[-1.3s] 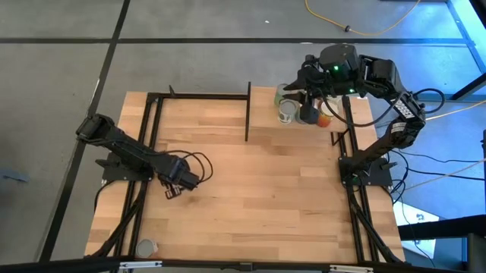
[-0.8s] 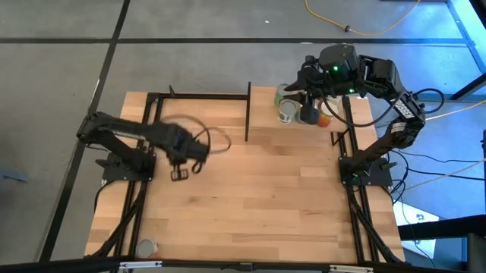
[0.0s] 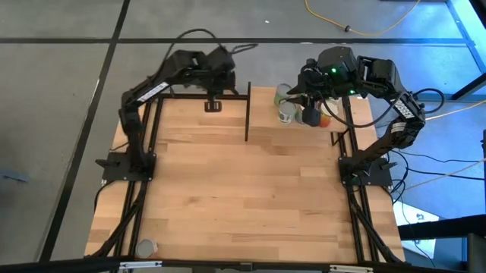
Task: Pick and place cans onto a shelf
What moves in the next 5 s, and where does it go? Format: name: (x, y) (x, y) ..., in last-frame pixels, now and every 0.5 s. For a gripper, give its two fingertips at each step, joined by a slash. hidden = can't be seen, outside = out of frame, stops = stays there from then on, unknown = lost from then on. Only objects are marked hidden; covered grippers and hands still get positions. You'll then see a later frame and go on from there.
robot's left gripper: (223, 90)/(223, 90) (233, 114)/(233, 114) (243, 157)/(243, 157) (247, 171)/(247, 171) (247, 172)/(247, 173) (244, 173)/(243, 175) (242, 165)/(241, 167) (233, 147)/(232, 149) (217, 133)/(217, 135) stops
robot's right gripper: (287, 101)/(287, 95) (288, 102)/(288, 96) (291, 103)/(291, 97) (295, 107)/(295, 100) (295, 107)/(295, 100) (295, 107)/(295, 100) (299, 118)/(298, 112) (286, 147)/(284, 141) (264, 154)/(264, 150) (254, 161)/(256, 158) (252, 163)/(254, 160)

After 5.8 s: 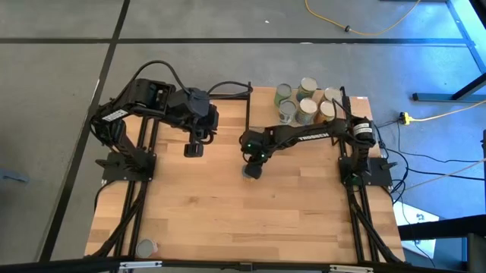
small yellow can: (249, 171) (249, 168) (254, 122) (255, 114) (257, 106) (258, 99) hidden hidden hidden (260, 96) (260, 96)
robot's left gripper: (216, 131)/(216, 134) (216, 132)/(216, 134) (216, 133)/(216, 135) (216, 133)/(216, 135) (216, 133)/(216, 135) (216, 133)/(216, 135) (216, 133)/(216, 135) (216, 133)/(216, 135) (216, 135)/(216, 137) (182, 174)/(183, 176) (165, 209)/(166, 211)
robot's right gripper: (250, 166)/(250, 165) (249, 161)/(249, 161) (257, 115)/(257, 115) (263, 93)/(263, 93) (260, 93)/(262, 92) (257, 89)/(260, 87) (251, 103)/(251, 103) (254, 104)/(254, 104) (250, 109)/(250, 109) (257, 110)/(257, 110) (260, 108)/(260, 108)

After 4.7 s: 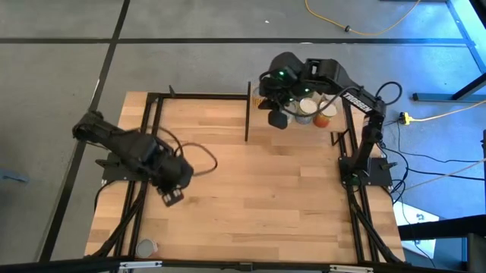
robot's left gripper: (168, 190)/(169, 192) (163, 225)/(163, 227) (149, 232)/(148, 235) (150, 239)/(149, 241) (151, 239)/(150, 242) (145, 243)/(144, 245) (149, 242)/(148, 245) stops

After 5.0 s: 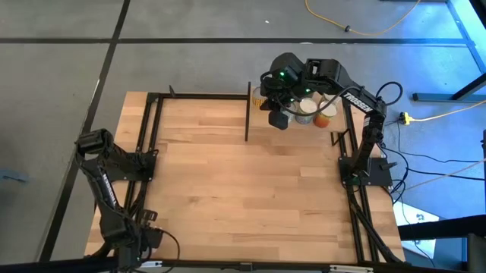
small red can: hidden hidden (181, 207) (201, 198) (220, 188) (240, 179) stops
robot's left gripper: (150, 240)/(150, 242) (155, 235)/(155, 236) (176, 201)/(176, 201) (215, 167)/(215, 167) (241, 166)/(241, 166) (241, 170)/(241, 171) (243, 162)/(243, 165) (236, 146)/(236, 148) (219, 137)/(219, 140) (208, 128)/(208, 131) (208, 128)/(208, 130)
robot's right gripper: (261, 109)/(261, 109) (261, 109)/(261, 109) (280, 111)/(280, 111) (291, 108)/(291, 107) (294, 107)/(294, 106) (294, 107)/(294, 106) (294, 113)/(294, 112) (287, 135)/(287, 134) (267, 145)/(266, 141) (254, 167)/(251, 163) (249, 183)/(246, 180)

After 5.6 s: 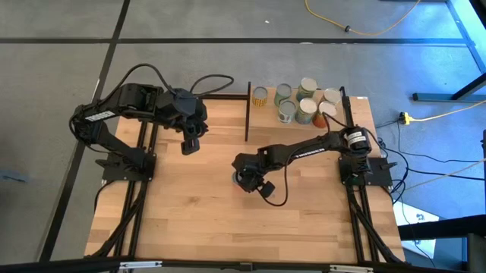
small red can: (240, 179) hidden hidden hidden hidden hidden hidden hidden hidden hidden (257, 118)
robot's left gripper: (208, 128)/(208, 130) (208, 128)/(208, 130) (208, 128)/(208, 130) (208, 128)/(208, 130) (208, 128)/(208, 130) (208, 128)/(208, 130) (208, 128)/(208, 130) (208, 128)/(208, 130) (208, 128)/(208, 130) (208, 125)/(208, 127) (194, 110)/(194, 110)
robot's right gripper: (245, 186)/(242, 183) (243, 180)/(242, 180) (244, 176)/(243, 176) (242, 162)/(242, 162) (257, 136)/(257, 136) (259, 117)/(259, 117) (254, 115)/(254, 115) (255, 117)/(255, 117) (252, 119)/(254, 116) (256, 107)/(257, 105) (291, 92)/(291, 92)

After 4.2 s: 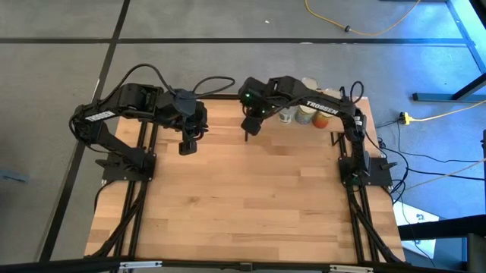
robot's left gripper: (208, 128)/(208, 130) (208, 120)/(208, 121) (171, 109)/(171, 109) (142, 112)/(142, 112) (150, 127)/(150, 127) (156, 128)/(156, 128) (173, 138)/(173, 138) (186, 148)/(186, 148) (193, 155)/(193, 155) stops
robot's right gripper: (251, 118)/(253, 115) (265, 102)/(265, 101) (314, 85)/(314, 85) (348, 104)/(349, 104) (329, 126)/(329, 126) (337, 133)/(337, 133) (320, 145)/(320, 145) (307, 154)/(307, 154) (305, 158)/(305, 158) (301, 158)/(301, 157) (300, 156)/(300, 155)

